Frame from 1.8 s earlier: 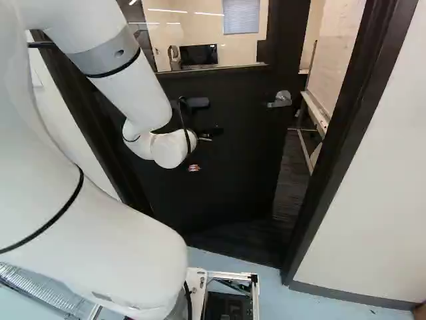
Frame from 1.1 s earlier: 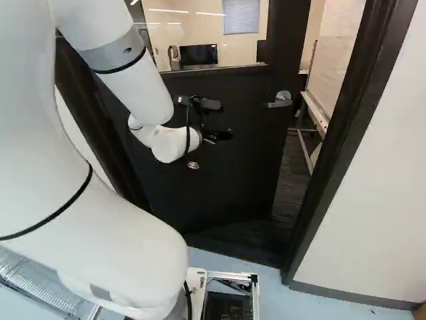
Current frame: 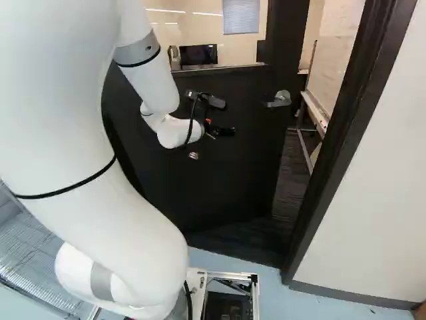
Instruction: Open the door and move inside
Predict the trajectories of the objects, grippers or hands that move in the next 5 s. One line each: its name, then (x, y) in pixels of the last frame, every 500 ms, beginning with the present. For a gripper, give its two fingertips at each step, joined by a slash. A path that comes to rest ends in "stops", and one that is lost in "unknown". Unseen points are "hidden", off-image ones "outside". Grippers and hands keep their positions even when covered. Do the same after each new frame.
dark door with glass window: (207, 103) (202, 102) (198, 101) (193, 100) (189, 99) (185, 98) (181, 97) (177, 96) (173, 96) (170, 95) (166, 94)
black robot gripper: (235, 130)/(234, 135) (233, 126)/(232, 131) (230, 123)/(230, 128) (228, 121)/(227, 125) (225, 118)/(224, 123) (221, 115)/(221, 120) (218, 113)/(217, 117) (215, 111)/(214, 115) (212, 109)/(212, 113) (206, 108)/(206, 112) (201, 106)/(201, 110)

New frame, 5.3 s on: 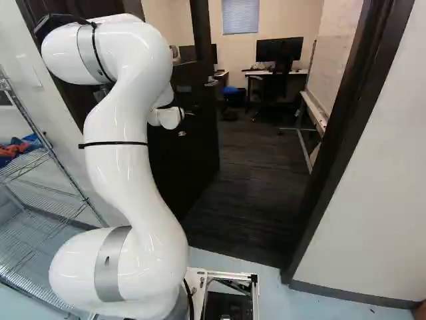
dark door with glass window: (164, 94) (159, 93) (155, 93) (152, 93) (150, 92) stops
black robot gripper: (198, 105)/(198, 109) (193, 105)/(193, 109) (188, 104)/(188, 108) (186, 104)/(187, 108) (188, 104)/(189, 108) (190, 105)/(191, 109) (195, 105)/(195, 109) (202, 107)/(202, 111) (207, 110)/(208, 114) (213, 113)/(214, 117) (217, 116)/(218, 120)

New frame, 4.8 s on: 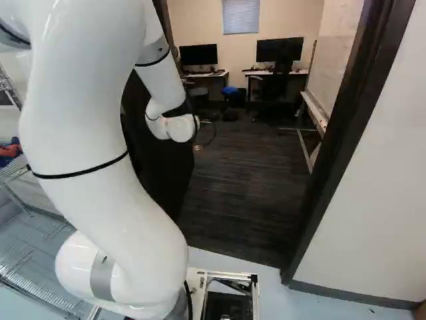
dark door with glass window: (147, 92) (147, 92) (147, 92) (147, 92) (147, 92) (147, 92) (144, 94) (141, 97) (134, 102) (124, 110) (107, 119)
black robot gripper: (217, 115)/(218, 119) (218, 117)/(218, 122) (218, 120)/(219, 125) (218, 128)/(218, 134) (217, 138)/(218, 144) (216, 147)/(217, 154) (216, 150)/(217, 157) stops

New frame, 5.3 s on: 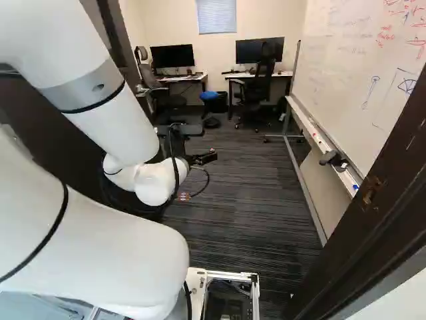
dark door with glass window: (90, 127) (72, 140) (61, 153) (56, 164) (51, 177) (43, 195) (34, 221) (30, 250) (29, 277) (27, 292) (24, 302)

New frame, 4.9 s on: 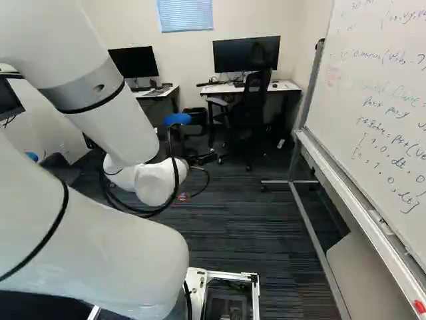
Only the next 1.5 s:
dark door with glass window: (25, 300) (19, 308) (8, 313) (7, 314)

